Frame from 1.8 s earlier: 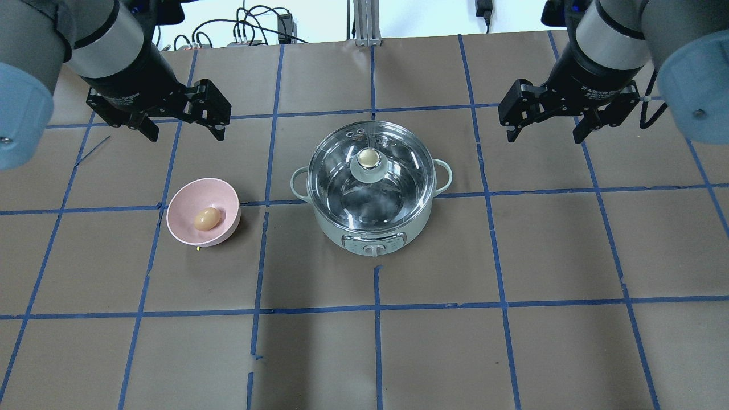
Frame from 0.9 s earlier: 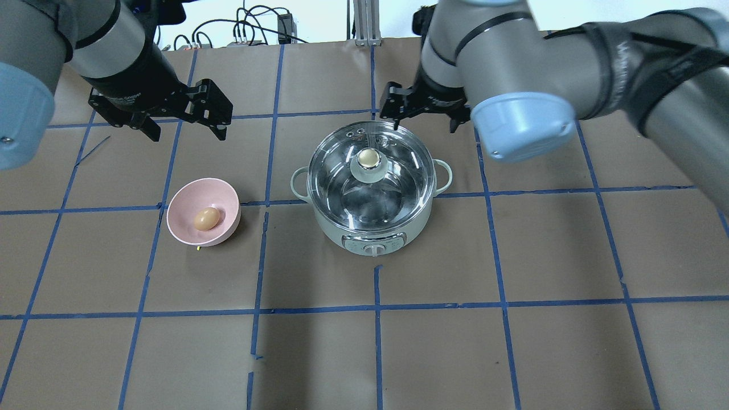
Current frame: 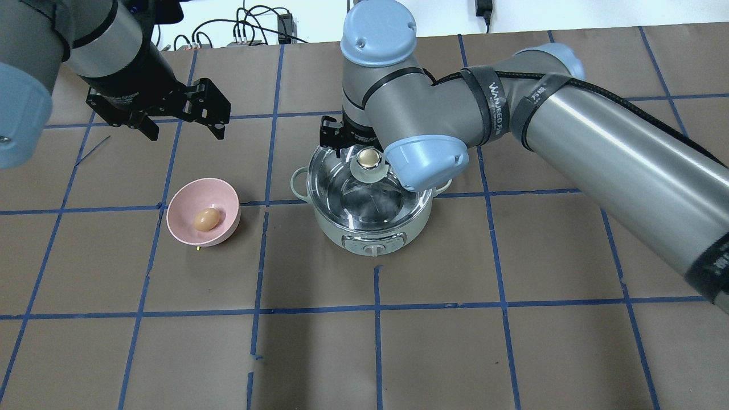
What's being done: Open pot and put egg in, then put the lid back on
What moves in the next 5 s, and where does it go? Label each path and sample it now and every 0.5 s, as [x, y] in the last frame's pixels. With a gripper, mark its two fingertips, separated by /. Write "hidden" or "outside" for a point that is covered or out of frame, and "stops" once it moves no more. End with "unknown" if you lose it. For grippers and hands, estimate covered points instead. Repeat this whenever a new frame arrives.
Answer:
glass pot lid: [371, 175] [371, 175] [370, 174] [410, 153] [477, 144] [523, 143] [526, 146] stops
robot's left gripper: [160, 137]/[220, 135] [160, 137]/[220, 135] [159, 138]/[219, 136] [142, 167]/[195, 159] [162, 185]/[208, 180] [179, 201]/[220, 196] [187, 214]/[226, 210] [189, 220]/[229, 216] [190, 222]/[230, 218] stops
robot's right gripper: [341, 152]/[388, 159] [349, 162]/[383, 166] [360, 157]/[387, 159] [426, 126]/[455, 128] [506, 118]/[538, 120] [510, 123]/[543, 124] [513, 127]/[545, 127] stops

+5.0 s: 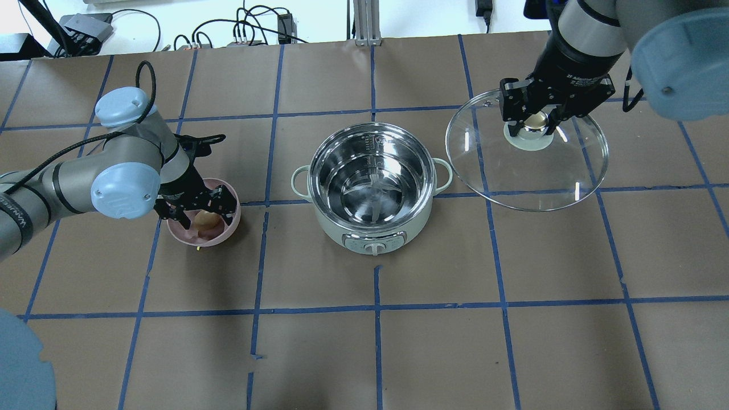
brown egg: [206, 219] [206, 219] [206, 219] [206, 219] [206, 219] [206, 219] [207, 219] [209, 219] [212, 219] [220, 203] [227, 186]
robot's left gripper: [192, 227]/[230, 223] [194, 230]/[229, 226] [195, 229]/[229, 226] [195, 226]/[229, 222] [194, 217]/[228, 214] [196, 219]/[230, 216] [197, 220]/[231, 217] [199, 221]/[229, 219] [205, 221]/[224, 219] [204, 217]/[223, 216] [189, 193]/[210, 192]

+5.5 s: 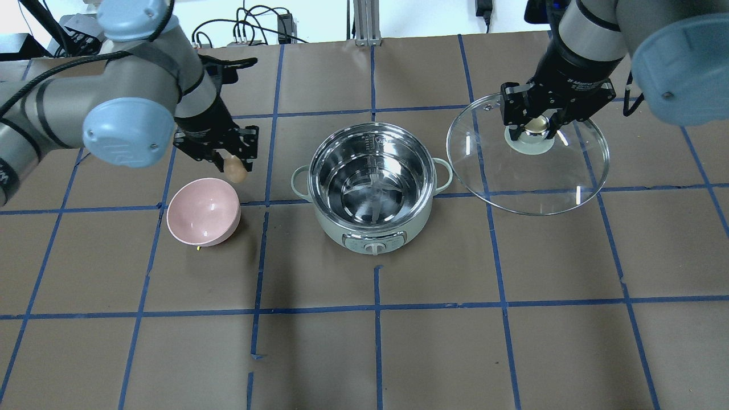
glass pot lid: [529, 154] [537, 155] [542, 156] [545, 155] [548, 154] [548, 153] [544, 153] [511, 156] [448, 161] [385, 166] [363, 170]
brown egg: [235, 169] [322, 174] [362, 180] [366, 186] [371, 192] [372, 195] [370, 195] [364, 201] [357, 206] [349, 210] [346, 212]
robot's left gripper: [224, 169]/[248, 168] [320, 169]/[344, 168] [360, 182]/[383, 181] [364, 188]/[386, 187] [363, 193]/[385, 193] [363, 191]/[385, 190] [350, 176]/[390, 175] [301, 163]/[355, 158] [235, 157]/[295, 156] [192, 136]/[251, 136] [187, 134]/[246, 136]
robot's right gripper: [515, 135]/[547, 134] [521, 138]/[553, 137] [533, 136]/[565, 135] [537, 136]/[570, 135] [537, 136]/[569, 135] [536, 136]/[568, 135] [532, 135]/[564, 134] [488, 139]/[520, 140] [381, 156]/[410, 158] [352, 149]/[379, 153] [348, 154]/[374, 157]

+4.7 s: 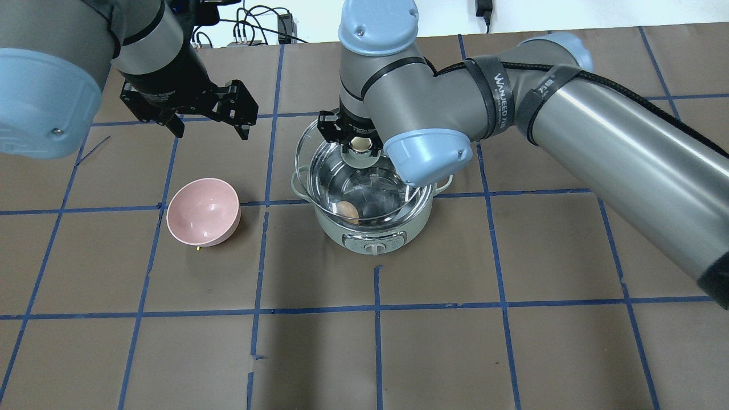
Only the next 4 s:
robot's right gripper: [348, 148]/[375, 151] [349, 155]/[375, 159] [351, 159]/[377, 162] [353, 160]/[379, 162] [354, 161]/[380, 163] [358, 163]/[383, 165] [359, 163]/[387, 164] [363, 146]/[403, 149] [432, 96]/[486, 104]

